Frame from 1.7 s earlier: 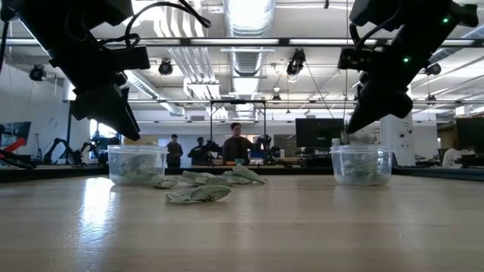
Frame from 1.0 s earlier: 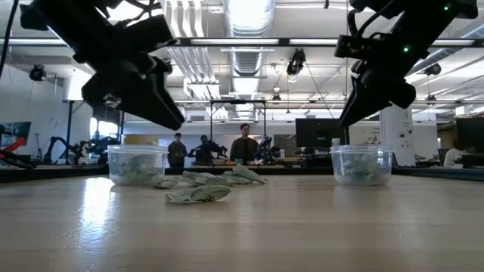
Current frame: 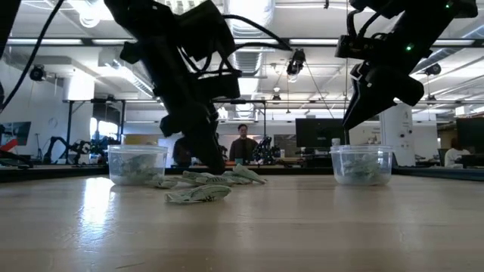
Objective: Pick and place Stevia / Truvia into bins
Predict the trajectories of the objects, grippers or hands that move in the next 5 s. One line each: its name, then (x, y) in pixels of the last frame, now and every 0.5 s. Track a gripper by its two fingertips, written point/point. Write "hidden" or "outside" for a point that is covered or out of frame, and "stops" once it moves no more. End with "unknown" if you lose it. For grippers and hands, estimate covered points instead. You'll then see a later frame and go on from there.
green sweetener packet: (214, 181) (213, 181) (213, 178) (220, 151) (172, 128) (138, 132) (138, 144) (138, 159) stops
robot's left gripper: (221, 167)/(221, 171) (215, 181)/(214, 185) (217, 180)/(217, 182) (225, 160)/(225, 160) (169, 127)/(169, 127) (135, 136)/(135, 136) (140, 139)/(140, 140) (143, 129)/(143, 131) (131, 121)/(131, 121) (124, 126)/(124, 127) (124, 126)/(123, 127)
robot's right gripper: (346, 128)/(345, 125) (346, 128)/(345, 126) (346, 128)/(345, 126) (346, 128)/(345, 126) (346, 129)/(345, 127) (343, 127)/(343, 125) (342, 127)/(341, 125) (299, 82)/(295, 85) (244, 133)/(232, 135) (209, 195)/(195, 192) (205, 207)/(197, 203)

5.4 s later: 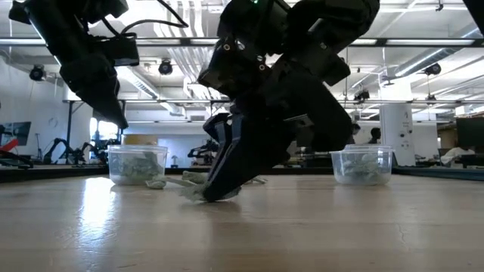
green sweetener packet: (210, 193) (254, 139) (316, 123) (355, 119) (358, 130) (360, 161) stops
robot's left gripper: (125, 125)/(125, 126) (127, 125)/(127, 125) (129, 124)/(129, 124) (139, 119)/(139, 118) (144, 115)/(144, 114) (164, 108)/(164, 107) (206, 107)/(205, 110) (237, 128)/(236, 134) (239, 157)/(237, 162) (243, 165)/(242, 170) (242, 167)/(240, 172)
robot's right gripper: (207, 196)/(206, 196) (260, 141)/(260, 141) (331, 113)/(331, 113) (354, 125)/(354, 125) (355, 135)/(355, 134) (356, 135)/(354, 133) (350, 120)/(347, 119) (351, 119)/(348, 118) (351, 118)/(348, 118) stops

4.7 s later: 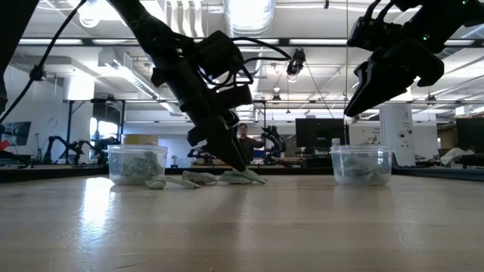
green sweetener packet: (250, 175) (250, 175) (249, 175) (215, 163) (181, 152) (147, 141) (143, 148) (142, 156) stops
robot's left gripper: (243, 165)/(242, 170) (242, 168)/(240, 171) (241, 170)/(241, 170) (238, 141)/(238, 141) (183, 120)/(183, 120) (141, 134)/(141, 134) (134, 143)/(134, 143) (132, 138)/(130, 139) (129, 121)/(127, 119) (125, 123)/(122, 121) (119, 121)/(115, 120)
robot's right gripper: (348, 116)/(346, 116) (348, 116)/(346, 116) (348, 116)/(346, 116) (348, 116)/(346, 115) (348, 116)/(346, 116) (343, 112)/(342, 112) (337, 106)/(336, 106) (305, 70)/(303, 72) (246, 119)/(244, 119) (186, 156)/(189, 154) (177, 179)/(180, 176)

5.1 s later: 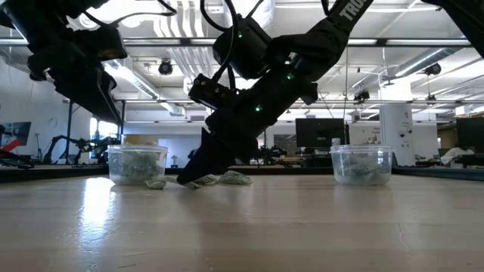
green sweetener packet: (177, 182) (175, 181) (183, 175) (230, 146) (276, 118) (322, 118) (359, 129) (362, 149) (362, 151) stops
robot's left gripper: (119, 121)/(115, 120) (120, 120)/(117, 119) (121, 120)/(117, 119) (121, 119)/(117, 118) (123, 118)/(120, 116) (134, 110)/(130, 108) (135, 109)/(131, 108) (134, 110)/(131, 109) (142, 109)/(134, 106) (170, 131)/(159, 133) (160, 170)/(145, 175)
robot's right gripper: (178, 180)/(182, 177) (185, 187)/(188, 184) (187, 190)/(187, 188) (210, 161)/(210, 161) (277, 120)/(277, 120) (347, 117)/(347, 117) (369, 131)/(369, 131) (368, 132)/(366, 134) (348, 101)/(345, 104) stops

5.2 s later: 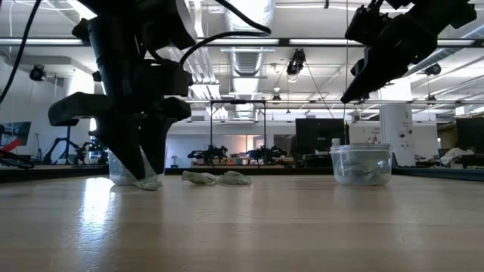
green sweetener packet: (148, 184) (148, 184) (152, 155) (156, 125) (160, 95) (148, 120) (142, 137) (140, 150) stops
robot's left gripper: (159, 173)/(145, 177) (157, 186)/(143, 192) (156, 184)/(154, 184) (188, 147)/(188, 147) (166, 98)/(166, 98) (150, 123)/(150, 123) (147, 135)/(147, 135) (149, 130)/(145, 134) (145, 99)/(143, 101) (147, 83)/(145, 83) (145, 87)/(143, 88)
robot's right gripper: (345, 100)/(343, 102) (343, 99)/(341, 101) (343, 98)/(341, 100) (343, 98)/(341, 100) (342, 98)/(340, 99) (340, 96)/(339, 98) (340, 95)/(338, 97) (324, 81)/(322, 84) (268, 95)/(267, 96) (226, 137)/(229, 137) (225, 164)/(227, 163)

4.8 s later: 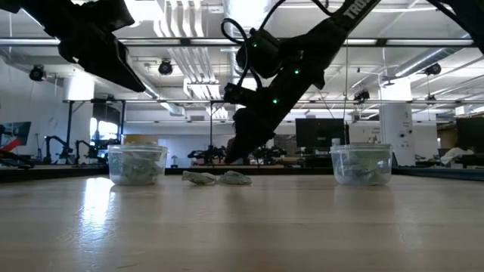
green sweetener packet: (235, 177) (235, 177) (237, 177) (241, 178) (245, 150) (295, 139) (326, 139) (346, 146) (361, 152) stops
robot's left gripper: (144, 87)/(142, 88) (145, 89)/(143, 90) (148, 88)/(146, 89) (148, 89)/(146, 90) (148, 90)/(146, 90) (148, 89)/(146, 90) (155, 89)/(153, 90) (163, 91)/(161, 93) stops
robot's right gripper: (226, 162)/(228, 161) (230, 168)/(232, 167) (236, 175)/(238, 173) (240, 177)/(240, 177) (243, 149)/(243, 149) (295, 139)/(295, 139) (344, 142)/(344, 142) (353, 143)/(353, 143) (346, 137)/(346, 138) (280, 104)/(281, 107) (237, 150)/(241, 149)

